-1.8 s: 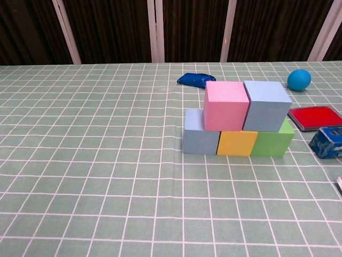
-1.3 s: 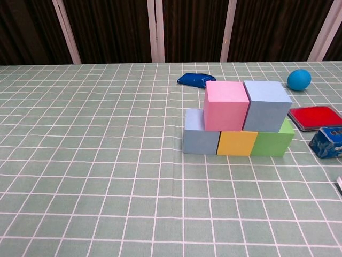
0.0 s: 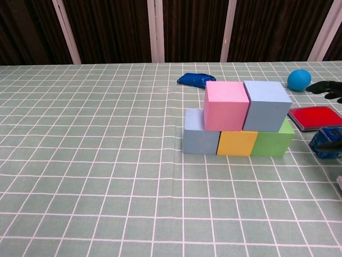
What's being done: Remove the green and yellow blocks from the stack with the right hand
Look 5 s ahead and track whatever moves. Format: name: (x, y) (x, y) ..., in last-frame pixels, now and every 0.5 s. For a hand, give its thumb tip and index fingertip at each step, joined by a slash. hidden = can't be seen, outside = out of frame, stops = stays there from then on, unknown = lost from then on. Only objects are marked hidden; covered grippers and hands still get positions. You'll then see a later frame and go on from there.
green block: (269, 133) (269, 133) (270, 134) (272, 125) (281, 94) (284, 65) (306, 55) (329, 72) (326, 82) (319, 89) (320, 93)
light blue block: (264, 105) (264, 105) (264, 105) (262, 98) (257, 84) (252, 84) (251, 87) stops
right robot hand: (317, 148)/(307, 89) (285, 146)/(282, 93) (271, 144)/(275, 99) (270, 133)/(276, 96) (280, 104)/(281, 68) (282, 76)/(283, 41) (302, 66)/(311, 30) (327, 80)/(338, 48) (328, 88)/(332, 47) (326, 92)/(321, 42) outside

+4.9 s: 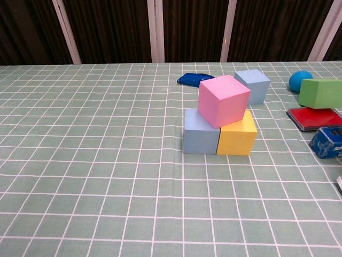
yellow block: (236, 132) (236, 132) (236, 132) (236, 132) (235, 132) (235, 132) (234, 131) (247, 118) (289, 83) (321, 84) (320, 143)
pink block: (223, 101) (223, 101) (223, 101) (223, 101) (223, 100) (222, 100) (221, 100) (220, 94) (217, 86) (217, 89) (222, 95)
right robot hand: outside (321, 161)/(299, 103) (285, 157)/(274, 103) (263, 148)/(261, 98) (250, 143)/(255, 97) (242, 140)/(248, 102) (237, 139)/(243, 107) (249, 126)/(256, 96) (293, 91)/(301, 62) (331, 93)/(335, 60) (339, 157)/(331, 114)

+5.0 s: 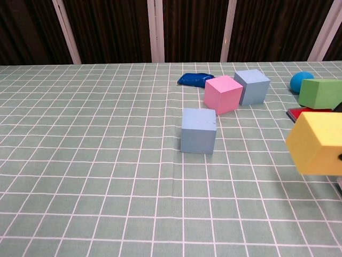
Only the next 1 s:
yellow block: (320, 143) (315, 165) (306, 167)
right robot hand: (339, 157)/(331, 114) (329, 178)/(317, 137) (327, 175)/(315, 109)

